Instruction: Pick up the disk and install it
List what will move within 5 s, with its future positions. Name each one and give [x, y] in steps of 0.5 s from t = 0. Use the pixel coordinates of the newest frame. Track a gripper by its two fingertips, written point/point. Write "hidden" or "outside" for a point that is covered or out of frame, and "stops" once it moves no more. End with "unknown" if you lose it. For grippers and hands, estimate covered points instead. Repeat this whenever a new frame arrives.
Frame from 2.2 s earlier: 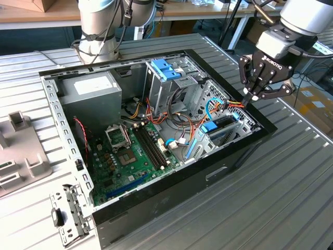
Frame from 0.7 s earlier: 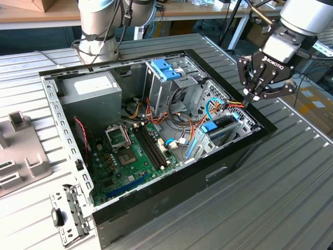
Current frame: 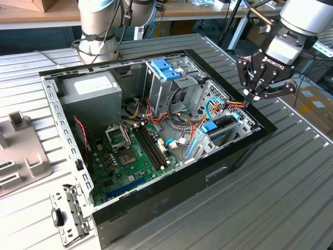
gripper: [247, 102]/[247, 102] [247, 102]/[247, 102] [247, 102]/[247, 102] [247, 102]/[247, 102] [247, 102]/[248, 102] [247, 102]/[248, 102] [243, 101]/[252, 103] [241, 100]/[254, 103] [241, 100]/[255, 103] [243, 100]/[256, 103] [245, 100]/[258, 103]

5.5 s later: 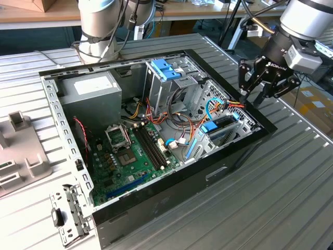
black SATA power connector: [245, 105] [245, 105] [245, 105] [245, 105] [245, 105] [244, 105] [244, 105] [243, 105] [243, 106] [241, 107] [236, 109]
gripper: [243, 100]/[256, 103] [241, 100]/[254, 103] [241, 101]/[253, 104] [242, 101]/[251, 104] [245, 102]/[248, 103] [245, 102]/[248, 103] [244, 101]/[247, 102] [243, 101]/[246, 101] [243, 101]/[246, 102] [240, 103]/[244, 104] [233, 106]/[236, 107]

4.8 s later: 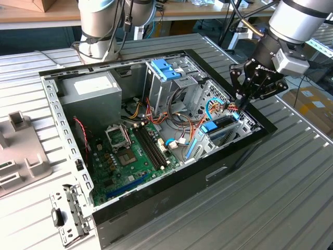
black SATA power connector: [239, 108] [232, 110] [228, 112] [227, 113] [226, 113] [226, 114] [226, 114] [225, 114] stops
gripper: [238, 104]/[242, 105] [231, 107]/[234, 108] [229, 110]/[231, 110] [228, 110]/[231, 111] stops

